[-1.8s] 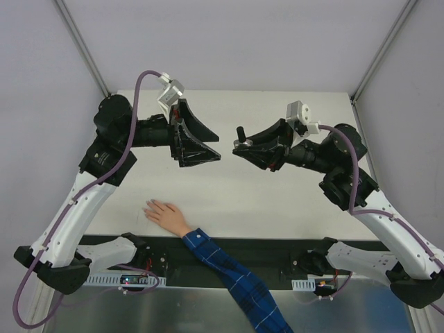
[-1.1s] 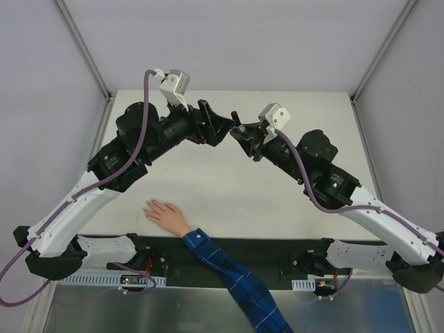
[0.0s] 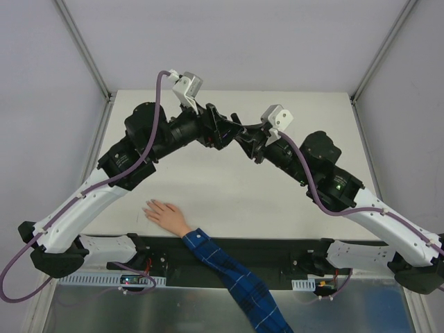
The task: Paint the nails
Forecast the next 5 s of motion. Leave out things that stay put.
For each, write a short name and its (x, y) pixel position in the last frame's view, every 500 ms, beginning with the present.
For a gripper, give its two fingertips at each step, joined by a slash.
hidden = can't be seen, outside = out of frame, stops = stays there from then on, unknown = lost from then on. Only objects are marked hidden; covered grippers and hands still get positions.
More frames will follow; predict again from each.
nail polish bottle with black cap: (239, 126) (239, 128) (237, 168) (251, 136) (240, 128) (239, 128) (242, 137) (240, 159) (238, 139) (237, 130) (237, 137)
robot's left gripper: (228, 118)/(244, 126) (239, 123)/(242, 125) (241, 166)/(240, 169) (220, 125)/(230, 149) (229, 105)/(245, 119) (235, 111)/(243, 117) (246, 133)/(247, 135) (242, 143)/(233, 168) (217, 108)/(228, 125) (231, 113)/(239, 120) (243, 132)/(244, 134)
robot's right gripper: (232, 132)/(236, 127) (231, 135)/(235, 130) (231, 176)/(230, 170) (242, 145)/(244, 139) (234, 134)/(238, 129) (234, 133)/(238, 128) (234, 146)/(237, 140) (234, 168)/(233, 162) (231, 142)/(235, 136) (231, 133)/(235, 128) (232, 142)/(235, 137)

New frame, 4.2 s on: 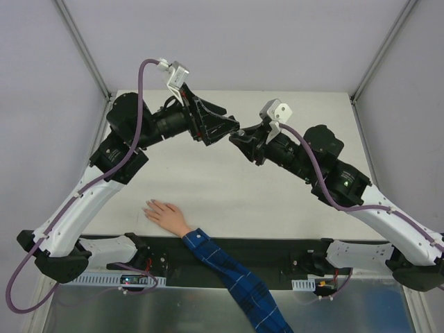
nail polish bottle with black cap: (237, 130) (237, 131) (237, 151) (240, 140) (239, 136) (237, 135) (233, 159) (233, 144) (234, 137) (232, 154) (230, 157)
robot's left gripper: (227, 110)/(239, 122) (238, 119)/(240, 121) (238, 156)/(237, 159) (226, 120)/(230, 140) (227, 109)/(240, 119) (244, 129)/(245, 131) (238, 146)/(234, 161) (215, 112)/(226, 128) (232, 120)/(242, 127) (243, 143)/(243, 146) (231, 141)/(228, 166)
robot's right gripper: (231, 136)/(235, 131) (230, 134)/(235, 129) (227, 171)/(226, 165) (233, 150)/(235, 144) (231, 138)/(235, 133) (231, 141)/(234, 136) (226, 173)/(224, 167) (228, 150)/(231, 145) (229, 139)/(233, 134) (226, 158)/(227, 153) (231, 170)/(230, 164)

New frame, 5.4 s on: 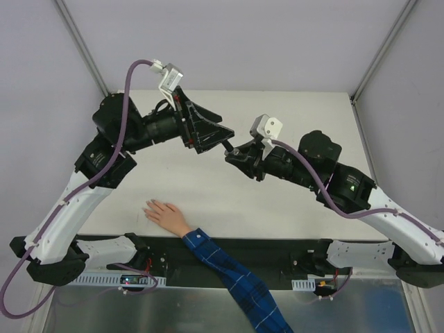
nail polish bottle with black cap: (230, 148) (233, 141) (236, 147) (239, 152) (237, 149) (232, 153) (235, 160) (236, 155) (233, 142) (230, 160) (236, 168)
robot's left gripper: (223, 118)/(234, 131) (235, 130)/(239, 133) (240, 150)/(240, 153) (232, 139)/(229, 166) (229, 123)/(242, 137) (243, 137)/(244, 138) (238, 165)/(236, 174) (224, 128)/(233, 153) (234, 130)/(241, 135) (243, 145)/(243, 147) (234, 143)/(232, 171)
robot's right gripper: (227, 156)/(230, 150) (227, 144)/(232, 138) (226, 169)/(225, 163) (236, 182)/(235, 175) (234, 151)/(237, 145) (230, 149)/(234, 144) (225, 188)/(222, 182) (233, 162)/(235, 156) (227, 148)/(231, 143) (226, 164)/(226, 158) (229, 184)/(228, 178)

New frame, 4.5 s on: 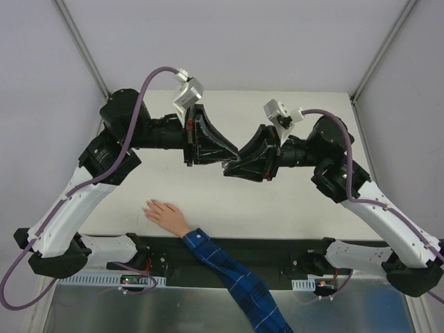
nail polish bottle with black cap: (230, 162) (237, 169) (236, 156) (235, 154) (239, 168) (242, 173) (236, 164) (235, 162) (226, 148) (168, 162) (131, 175)
robot's left gripper: (239, 151)/(239, 154) (231, 142)/(232, 169) (230, 135)/(241, 150) (239, 148)/(240, 149) (236, 154)/(232, 177) (232, 146)/(234, 168) (235, 153)/(237, 162) (233, 156)/(234, 163) (229, 149)/(230, 152) (161, 145)/(164, 145) (121, 185)/(123, 183)
robot's right gripper: (224, 171)/(223, 165) (231, 179)/(230, 173) (232, 160)/(235, 154) (231, 158)/(234, 152) (231, 189)/(229, 182) (237, 182)/(237, 175) (231, 173)/(231, 167) (230, 169)/(230, 163) (229, 172)/(234, 151) (248, 188)/(262, 167) (249, 196)/(262, 177)

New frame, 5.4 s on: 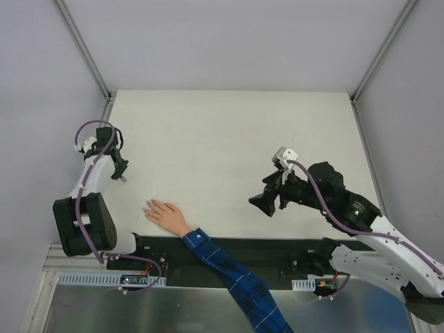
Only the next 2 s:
nail polish bottle with black cap: (122, 178) (142, 132) (162, 128) stops
robot's left gripper: (118, 175)/(120, 173) (140, 128)/(142, 127) (160, 125)/(163, 124) (157, 127)/(167, 126) (156, 91)/(179, 89)
robot's right gripper: (250, 200)/(263, 181) (254, 199)/(268, 180) (255, 200)/(269, 181) (257, 200)/(271, 182) (283, 174)/(309, 163)

